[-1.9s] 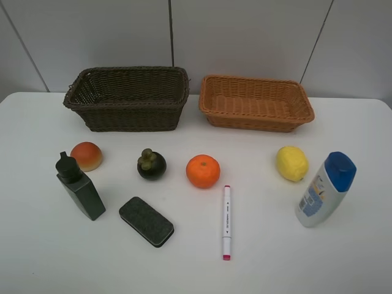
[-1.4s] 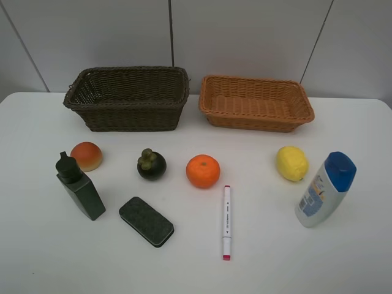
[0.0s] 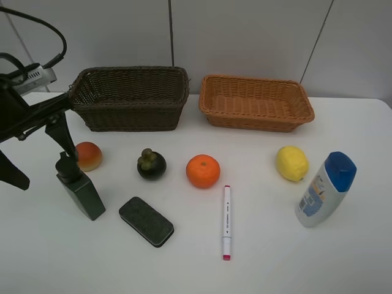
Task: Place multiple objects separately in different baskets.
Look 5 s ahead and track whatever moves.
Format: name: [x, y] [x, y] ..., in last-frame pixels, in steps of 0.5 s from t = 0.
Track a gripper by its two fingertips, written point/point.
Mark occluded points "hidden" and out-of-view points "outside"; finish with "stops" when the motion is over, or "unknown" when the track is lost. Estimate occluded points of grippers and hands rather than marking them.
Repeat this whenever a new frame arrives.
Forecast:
dark green bottle: [81, 189] [81, 189] [81, 189] [81, 189] [79, 191] [76, 157] [70, 86] [80, 64] [100, 81] [108, 88] [107, 88]
left gripper: [27, 188]/[77, 160] [42, 187]/[89, 163] [48, 190]/[94, 168] [57, 197]/[101, 178] [63, 197]/[96, 187] [59, 157]/[88, 149] [54, 86]/[80, 79] [57, 63]/[83, 55] [65, 76]/[95, 64] [61, 101]/[100, 87] [59, 149]/[108, 134]

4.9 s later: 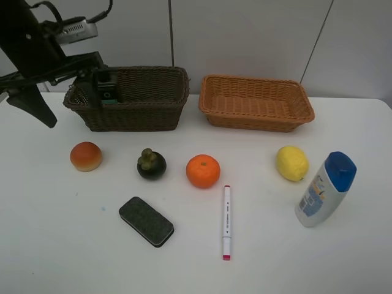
black board eraser: [146, 222] [146, 222] [146, 222] [149, 222] [151, 222] [150, 222] [149, 223] [148, 224] [150, 211] [153, 197] [153, 171]
left gripper: [53, 127]/[99, 110] [80, 220]/[138, 209] [108, 235]/[158, 217] [128, 234]/[174, 214] [139, 233]/[182, 210] [135, 233]/[176, 207] [130, 237]/[170, 212] [124, 242]/[164, 217] [129, 226]/[166, 206] [134, 208]/[169, 194] [138, 178]/[169, 169]

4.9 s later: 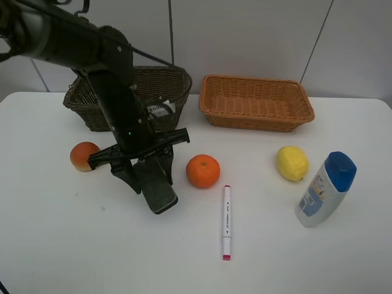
black board eraser: [155, 186] [146, 93] [144, 59] [146, 79] [146, 81] hidden [146, 81] stops
dark mangosteen: hidden hidden [152, 163] [152, 163] [152, 163] [152, 163] [152, 163] [151, 164] [161, 147] [209, 95] [225, 92]
left gripper: [138, 194]/[171, 184] [133, 98]/[157, 89] [133, 59]/[153, 53] [114, 62]/[149, 57] [105, 95]/[150, 97] [114, 142]/[156, 149] [128, 164]/[166, 173] [134, 170]/[168, 178] [148, 153]/[177, 159] [197, 99]/[225, 102] [209, 84]/[241, 85]

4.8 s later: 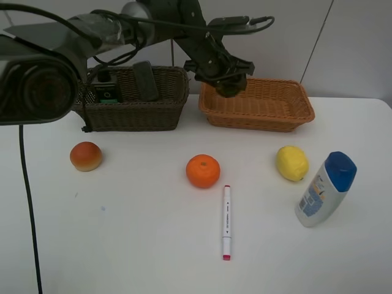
dark mangosteen: [228, 86] [221, 99] [218, 99] stops
red-orange peach: [86, 156] [86, 156] [86, 156] [86, 156] [86, 156] [86, 156] [86, 157] [86, 157] [84, 159] [105, 127] [222, 59]
left gripper: [217, 89]/[243, 90] [201, 78]/[238, 79] [151, 69]/[195, 73] [76, 116]/[124, 119] [38, 159]/[85, 162] [54, 168]/[96, 171] [59, 169]/[99, 170] [68, 164]/[105, 164] [69, 163]/[102, 164] [89, 128]/[122, 131] [208, 58]/[238, 60]

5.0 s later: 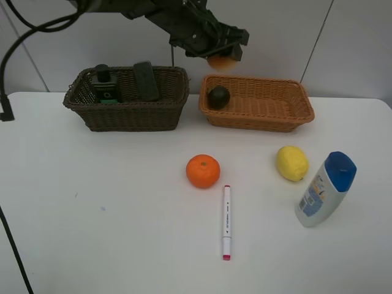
red-orange peach: [222, 59] [235, 88] [260, 90] [285, 93] stops
left gripper: [208, 58]/[238, 60] [219, 77]/[245, 78] [162, 62]/[195, 61] [102, 48]/[142, 45] [0, 56]/[48, 58] outside outside outside outside outside outside

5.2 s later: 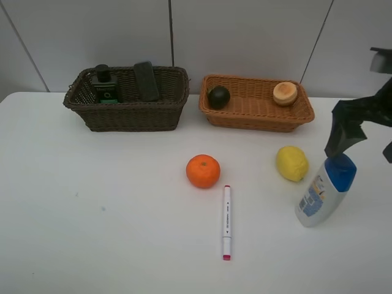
black board eraser: [146, 81] [146, 81] [146, 81] [146, 81] [146, 81] [146, 81] [146, 81] [146, 81] [153, 83] [157, 83] [157, 83]
white shampoo bottle with blue cap: [325, 190] [325, 190] [325, 190] [332, 193] [325, 154] [310, 105] [200, 52] [173, 50] [162, 94] stops
right gripper: [328, 156]/[387, 160] [311, 169]/[366, 168] [307, 193]/[361, 192] [324, 195]/[355, 192] [318, 155]/[347, 150] [303, 103]/[334, 97] [196, 48]/[219, 47] [171, 49]/[190, 51] [146, 56]/[182, 61] [164, 36]/[210, 45] [219, 128]/[268, 123]

